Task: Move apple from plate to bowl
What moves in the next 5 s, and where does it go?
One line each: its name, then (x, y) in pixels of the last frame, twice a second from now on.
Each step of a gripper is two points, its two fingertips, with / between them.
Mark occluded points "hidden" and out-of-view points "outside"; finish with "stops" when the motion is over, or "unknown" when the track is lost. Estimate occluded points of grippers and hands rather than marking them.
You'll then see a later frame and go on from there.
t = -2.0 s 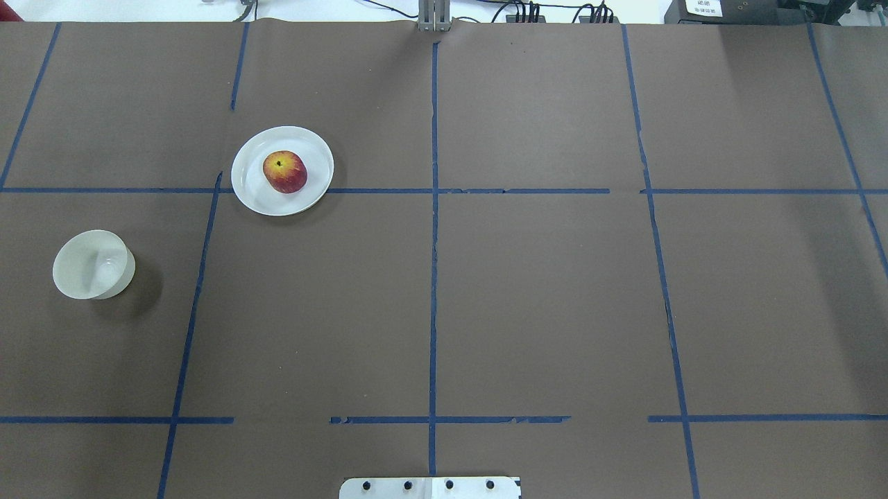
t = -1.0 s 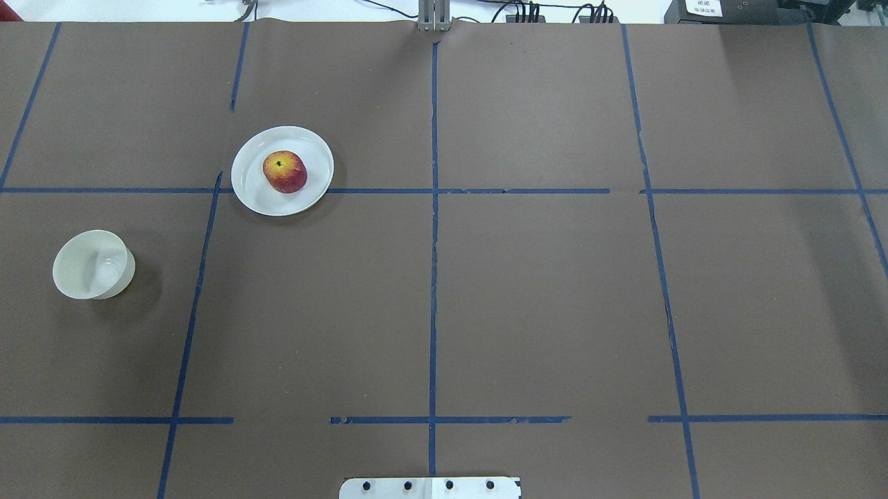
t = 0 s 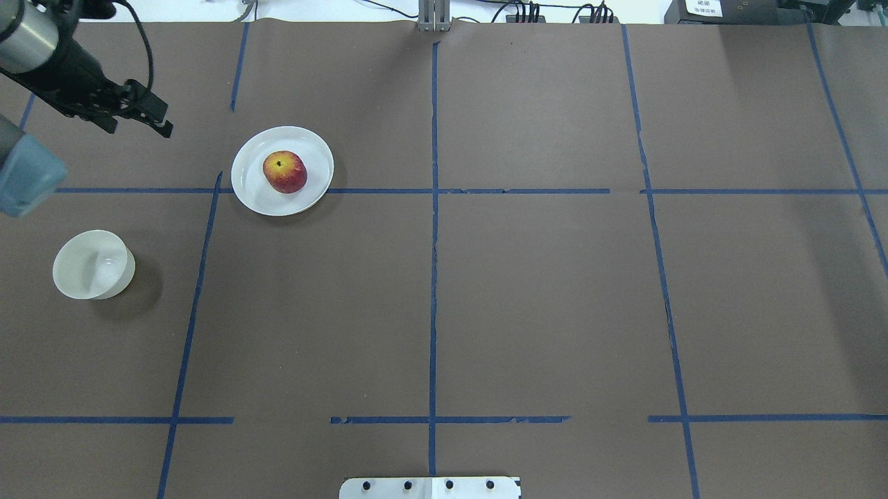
red and yellow apple: (284, 172) (284, 172) (284, 172) (284, 172) (284, 172) (284, 171) (284, 170) (251, 142) (171, 169) (100, 218) (82, 237)
robot's left gripper: (116, 126)/(167, 131) (204, 144)/(257, 140) (243, 153)/(294, 150) (253, 162)/(301, 160) (256, 169)/(304, 167) (261, 176)/(308, 174) (268, 175)/(304, 173) (238, 141)/(276, 141) (147, 170)/(189, 172) (73, 223)/(115, 223) (62, 239)/(103, 238)

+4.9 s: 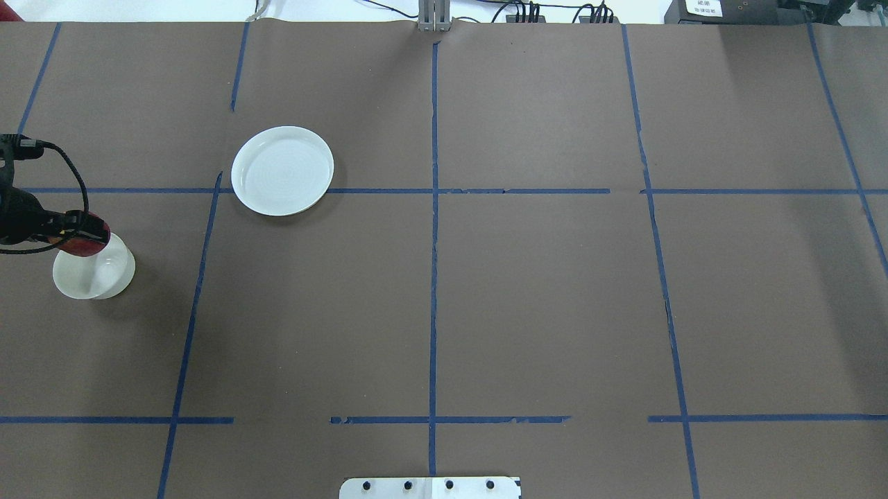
red and yellow apple: (83, 236) (79, 241) (82, 249) (84, 257) (92, 262) stops
robot's left gripper: (63, 238)/(104, 236) (59, 244)/(101, 242) (63, 256)/(104, 255) (69, 264)/(109, 263) (63, 264)/(112, 263) (61, 251)/(115, 252) (25, 176)/(82, 190) outside outside outside outside

